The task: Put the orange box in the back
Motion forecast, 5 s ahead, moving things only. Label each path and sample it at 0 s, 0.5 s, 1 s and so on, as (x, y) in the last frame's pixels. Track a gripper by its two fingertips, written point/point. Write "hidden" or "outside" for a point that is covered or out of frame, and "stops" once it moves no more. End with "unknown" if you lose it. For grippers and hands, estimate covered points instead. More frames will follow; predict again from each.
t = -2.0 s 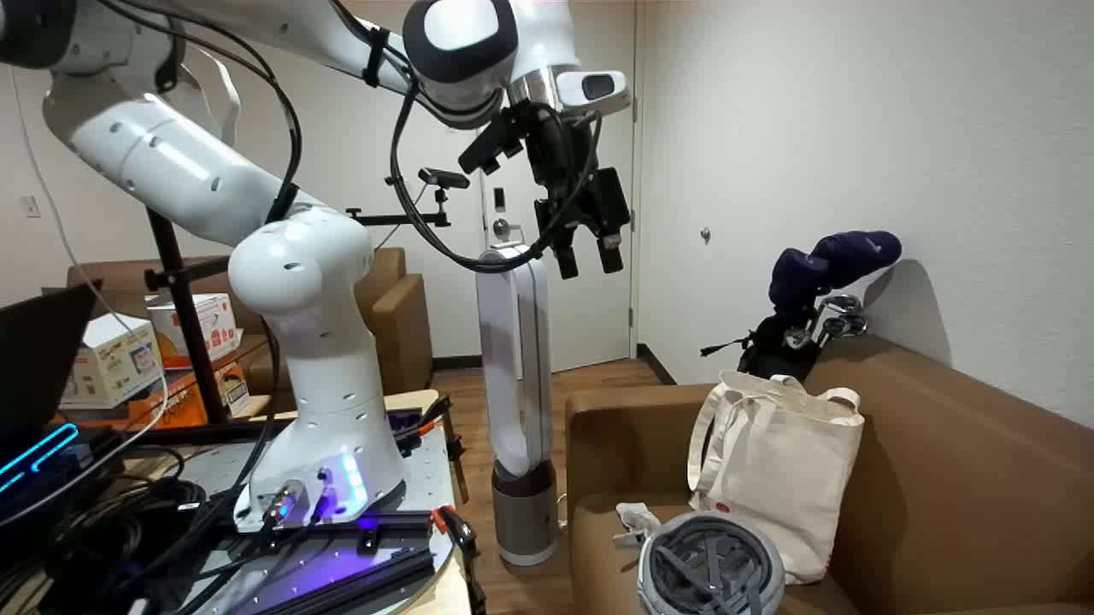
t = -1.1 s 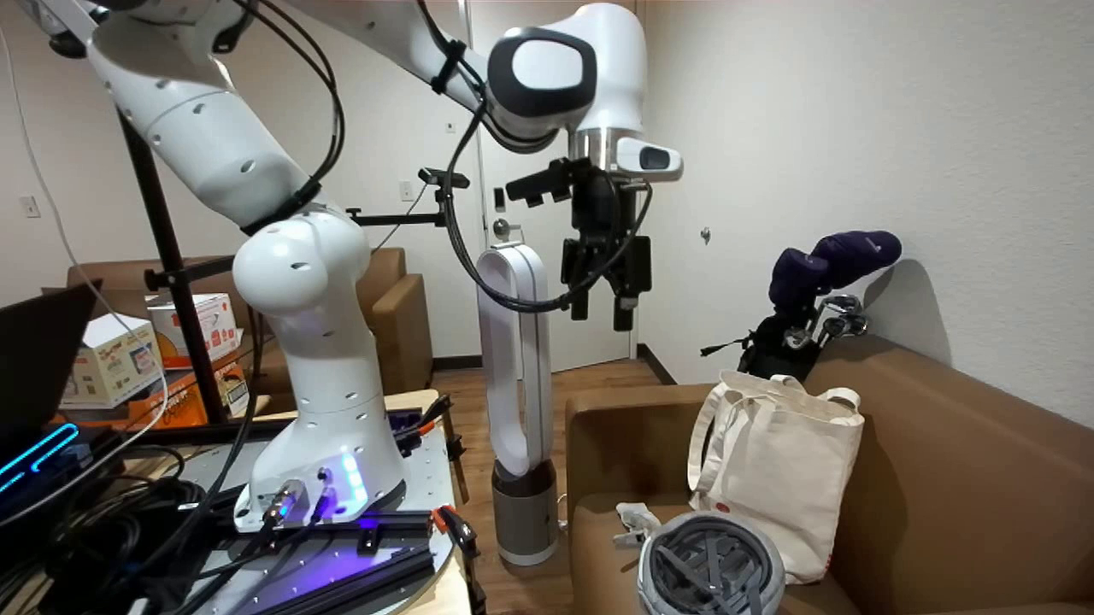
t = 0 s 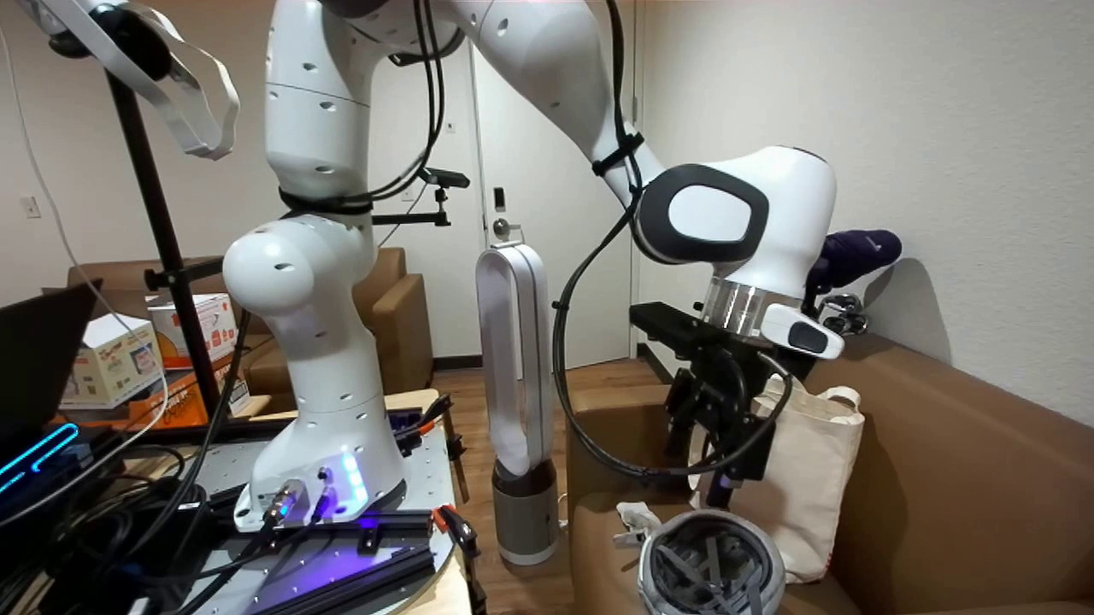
orange and white box: hidden hidden hidden hidden hidden hidden hidden hidden (876, 603) (907, 542) (897, 478)
gripper: (713, 505)/(674, 461) (745, 547)/(714, 495) outside/(773, 568) outside/(770, 568) outside/(795, 594) outside/(787, 613) outside outside outside (898, 558)/(877, 550) (877, 483)/(860, 479)

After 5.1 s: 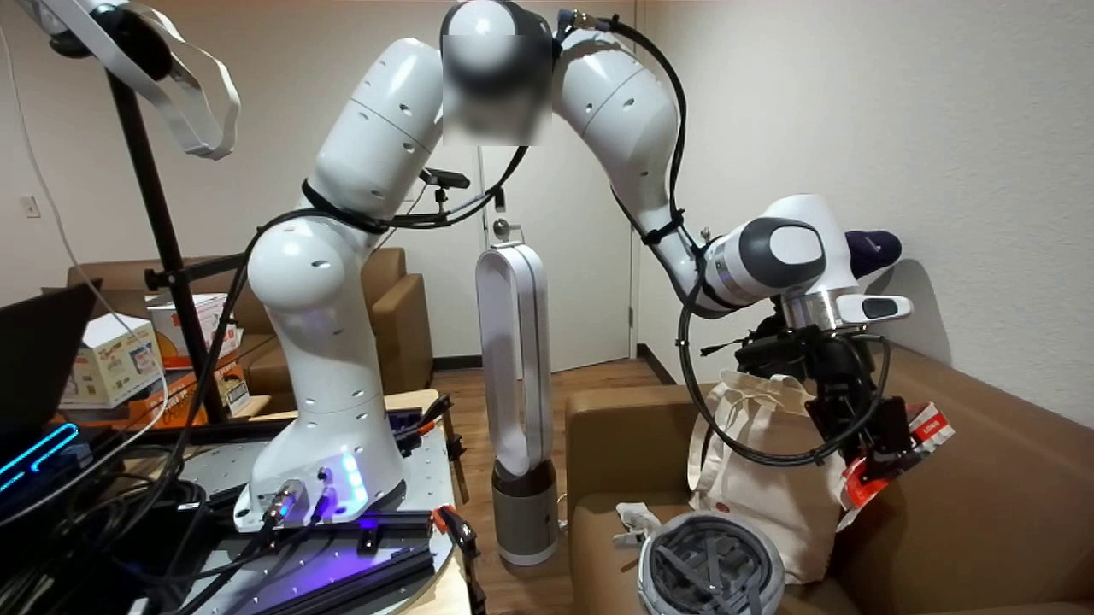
orange and white box: (894, 461) (876, 349) (805, 306) (807, 306) (784, 313) (777, 317) (764, 330) (768, 354) (776, 361) (783, 367) hidden
gripper: (881, 484)/(863, 480) (886, 367)/(874, 376) (812, 314)/(806, 326) (814, 317)/(807, 328) (789, 326)/(778, 331) (780, 327)/(770, 332) (774, 338)/(763, 341) (771, 374)/(760, 373) (785, 387)/(773, 384) (787, 383)/(775, 380) (812, 382)/(783, 376)

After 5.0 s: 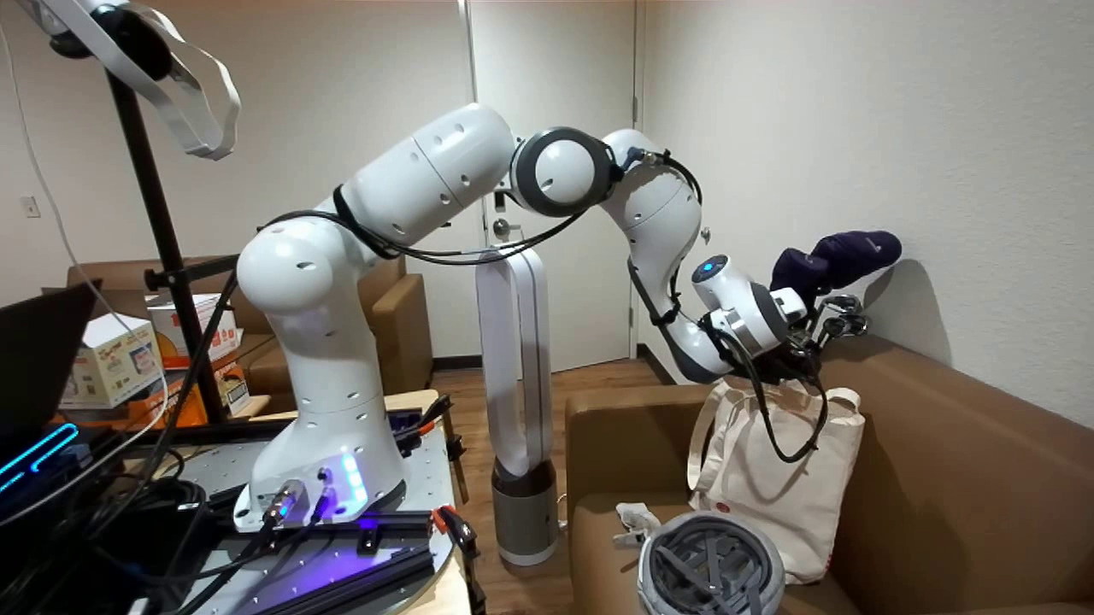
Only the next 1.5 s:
gripper: (812, 382)/(783, 376) (826, 383)/(785, 377) (852, 356)/(809, 369) (824, 374)/(779, 395)

